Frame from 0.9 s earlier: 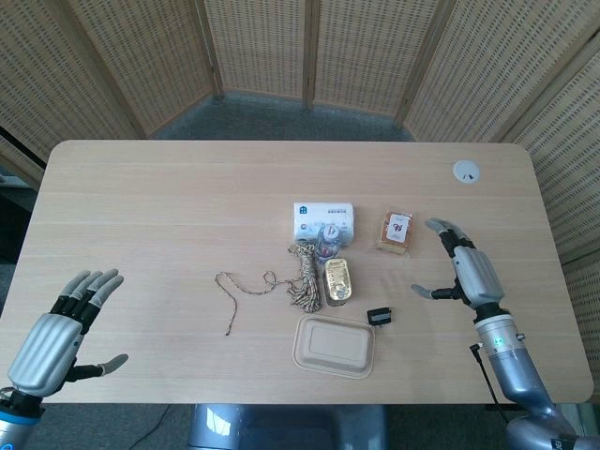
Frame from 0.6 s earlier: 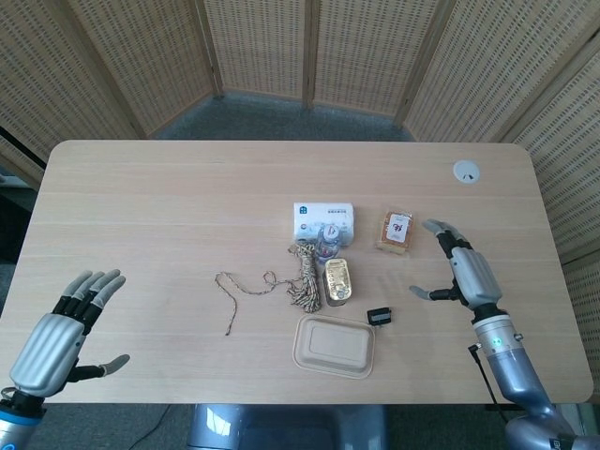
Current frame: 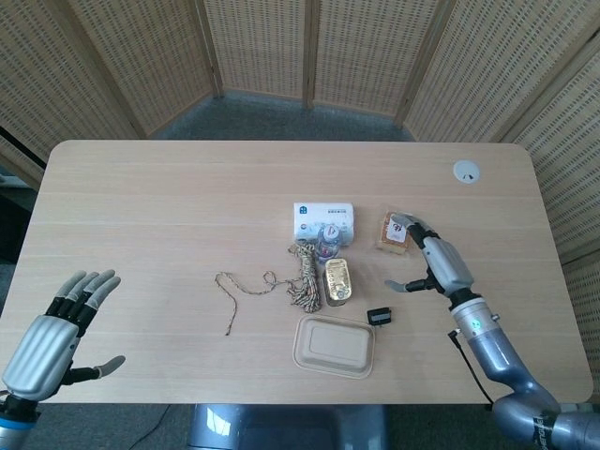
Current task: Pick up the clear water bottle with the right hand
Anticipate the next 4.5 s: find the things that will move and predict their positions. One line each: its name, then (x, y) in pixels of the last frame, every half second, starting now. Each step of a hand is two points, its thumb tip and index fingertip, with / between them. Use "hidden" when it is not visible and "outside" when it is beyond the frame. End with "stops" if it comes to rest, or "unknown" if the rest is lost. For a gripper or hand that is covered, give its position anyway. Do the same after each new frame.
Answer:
clear water bottle: (328, 244) (328, 244) (328, 244) (328, 244) (328, 244) (327, 246) (324, 247) (321, 251) (333, 242) (339, 214)
left robot hand: (125, 357)/(120, 278) (126, 354)/(121, 276) (127, 351)/(122, 272) (124, 350)/(120, 271) (119, 349)/(111, 270) (118, 349)/(111, 270) (117, 349)/(109, 270) (113, 349)/(104, 271) (117, 349)/(109, 270) (123, 349)/(117, 271)
right robot hand: (385, 282)/(391, 217) (361, 263)/(366, 205) (345, 258)/(350, 204) (329, 261)/(331, 210) (323, 259)/(321, 210) (326, 260)/(322, 222) (320, 262)/(316, 220) (315, 261)/(315, 230) (329, 249)/(328, 226) (340, 223)/(337, 196)

